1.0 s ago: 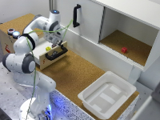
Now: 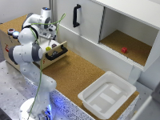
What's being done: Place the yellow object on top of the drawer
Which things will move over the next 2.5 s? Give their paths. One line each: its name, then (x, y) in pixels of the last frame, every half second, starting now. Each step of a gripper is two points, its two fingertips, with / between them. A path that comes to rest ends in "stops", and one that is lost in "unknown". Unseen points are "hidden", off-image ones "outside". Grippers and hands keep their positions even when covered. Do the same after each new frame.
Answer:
yellow block: (48, 49) (48, 49) (48, 49) (47, 49) (46, 47) (42, 37)
gripper: (50, 41)/(41, 39) (50, 46)/(43, 43) (51, 48)/(44, 45) (51, 48)/(46, 45) (49, 44)/(46, 43) (44, 34)/(40, 34)

